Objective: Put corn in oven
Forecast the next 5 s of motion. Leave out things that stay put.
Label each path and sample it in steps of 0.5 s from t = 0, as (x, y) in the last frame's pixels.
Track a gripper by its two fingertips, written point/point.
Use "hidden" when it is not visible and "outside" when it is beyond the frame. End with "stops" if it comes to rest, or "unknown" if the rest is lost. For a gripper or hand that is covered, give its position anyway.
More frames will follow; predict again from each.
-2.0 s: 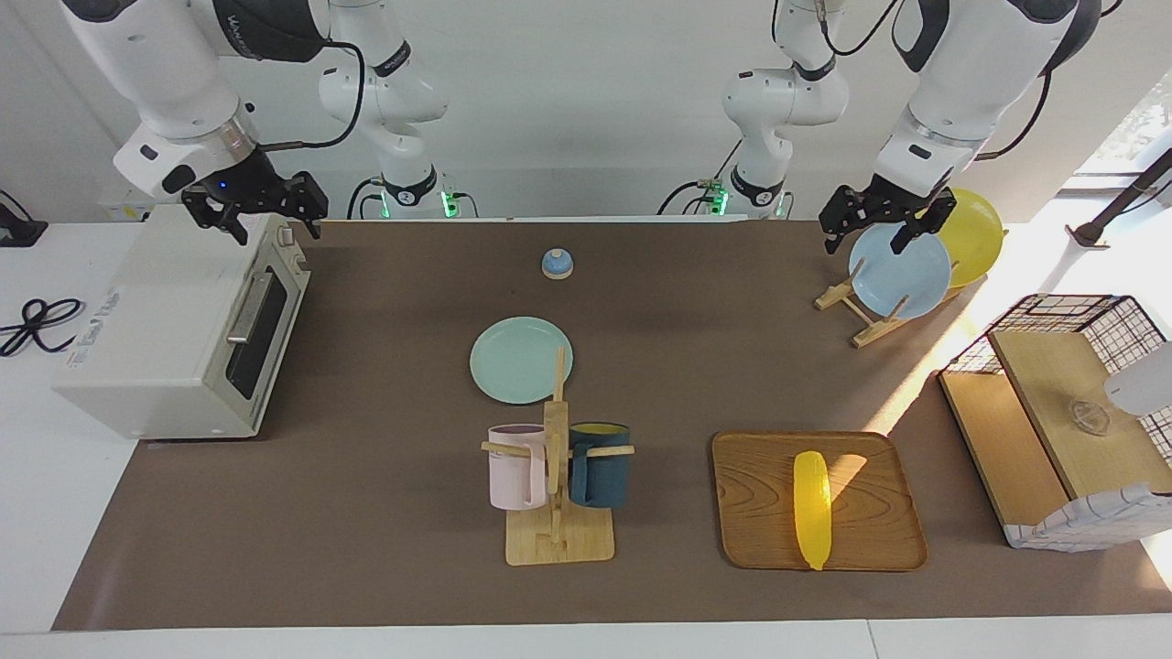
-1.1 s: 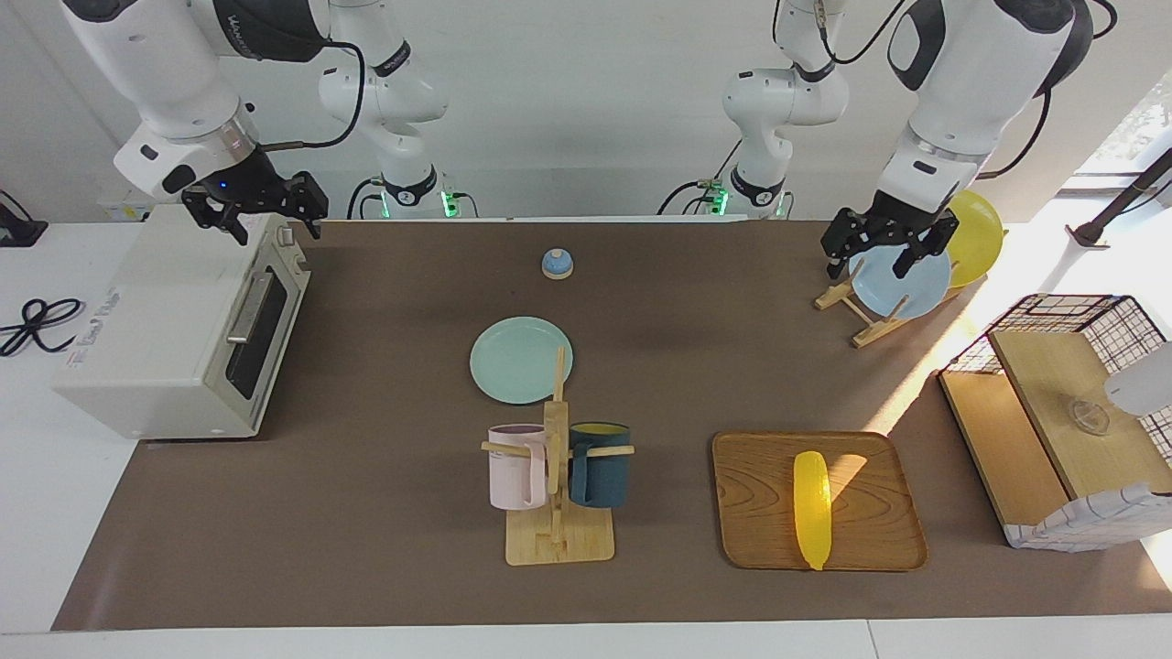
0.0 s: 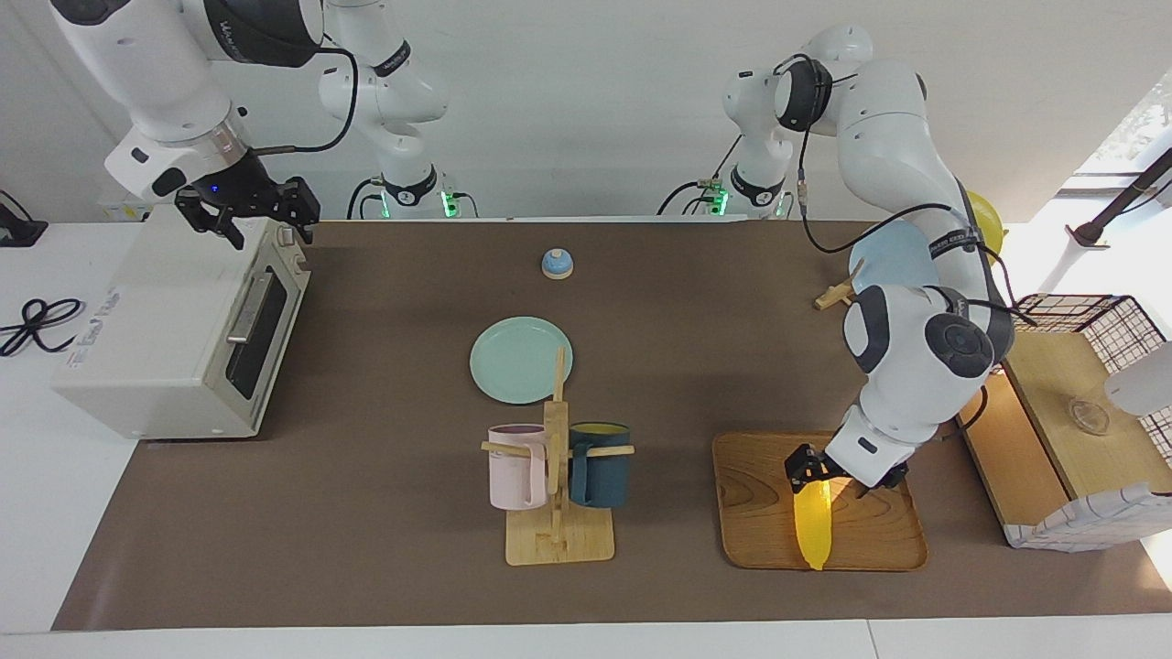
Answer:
yellow corn cob: (811, 509) (811, 509) (811, 509) (810, 509) (808, 470) (748, 380) (612, 319) (541, 321) (522, 339) (524, 351) (524, 359)
oven door with glass window: (264, 329) (264, 329) (264, 329) (264, 329) (264, 329) (268, 332) (300, 348) (319, 359) stops
robot's left gripper: (802, 493)/(859, 498) (792, 509)/(849, 518) (788, 510)/(845, 519) (795, 510)/(828, 516) (789, 457)/(822, 460) (687, 342)/(719, 342) (578, 314)/(607, 314) (515, 325)/(543, 325) (497, 346)/(525, 347) (504, 356)/(532, 356) (498, 354)/(544, 354)
robot's right gripper: (244, 246)/(303, 242) (261, 268)/(266, 267) (259, 287)/(260, 287) (250, 295)/(251, 295) (250, 295)/(251, 295) (281, 301)/(281, 301) (350, 339)/(351, 339) (373, 362)/(373, 362) (380, 372)/(380, 372) (388, 379)/(395, 378) (389, 380)/(416, 378)

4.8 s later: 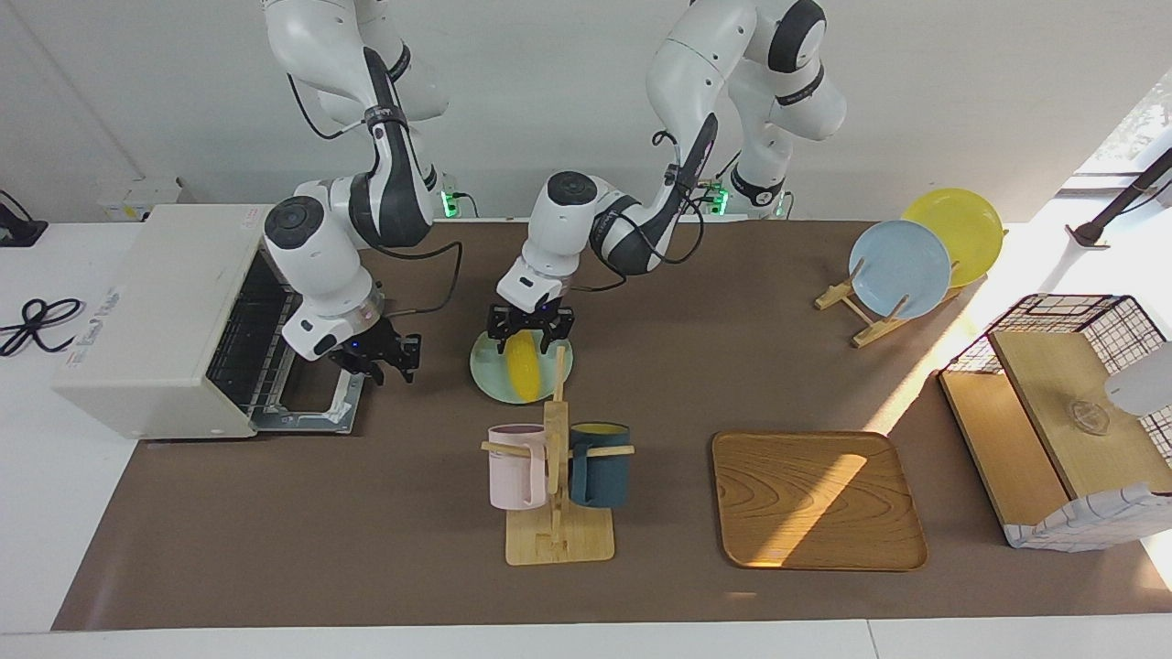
yellow corn cob: (524, 359) (524, 359) (524, 359) (524, 359) (523, 359) (513, 371) (481, 379) (357, 368) (251, 357) (230, 353) (251, 345)
light green plate: (520, 359) (520, 359) (520, 359) (520, 359) (520, 360) (511, 375) (485, 379) (369, 368) (269, 356) (248, 351) (253, 349)
robot's left gripper: (501, 355)/(537, 355) (505, 361)/(552, 359) (610, 359)/(663, 356) (696, 366)/(751, 365) (768, 359)/(825, 362) (796, 346)/(854, 350) (831, 300)/(893, 303) (837, 274)/(900, 277) (840, 248)/(904, 251) (834, 249)/(897, 252) (831, 245)/(893, 248)
robot's right gripper: (381, 382)/(407, 379) (405, 377)/(432, 375) (427, 376)/(454, 374) (538, 359)/(563, 358) (562, 375)/(587, 374) (562, 376)/(564, 376) (503, 366)/(504, 366) (401, 356)/(403, 356) (313, 339)/(315, 339) (295, 344)/(297, 344) (291, 344)/(304, 345)

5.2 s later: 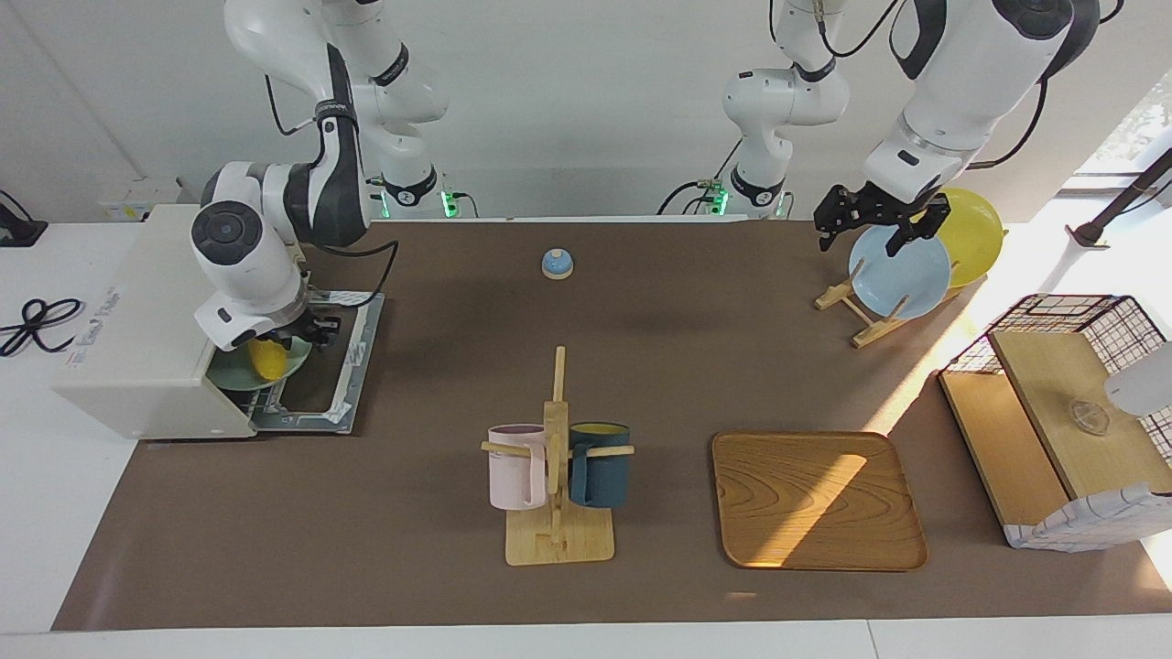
yellow corn cob: (264, 341) (274, 336) (273, 335) (273, 335) (266, 333) (243, 331) (229, 333) hidden hidden hidden hidden
light green plate: (256, 348) (256, 346) (256, 344) (256, 344) (251, 343) (231, 341) (218, 342) hidden hidden hidden hidden
oven door with glass window: (320, 361) (320, 361) (320, 361) (320, 361) (315, 357) (292, 344) (269, 334) stops
robot's right gripper: (289, 345)/(318, 347) (349, 359)/(351, 359) (382, 369)/(383, 369) (378, 366)/(378, 366) (370, 364)/(370, 364) (310, 328)/(311, 328) (253, 308)/(254, 308) (255, 248)/(258, 248) (259, 245)/(291, 242) (253, 244)/(320, 237) (255, 241)/(321, 234)

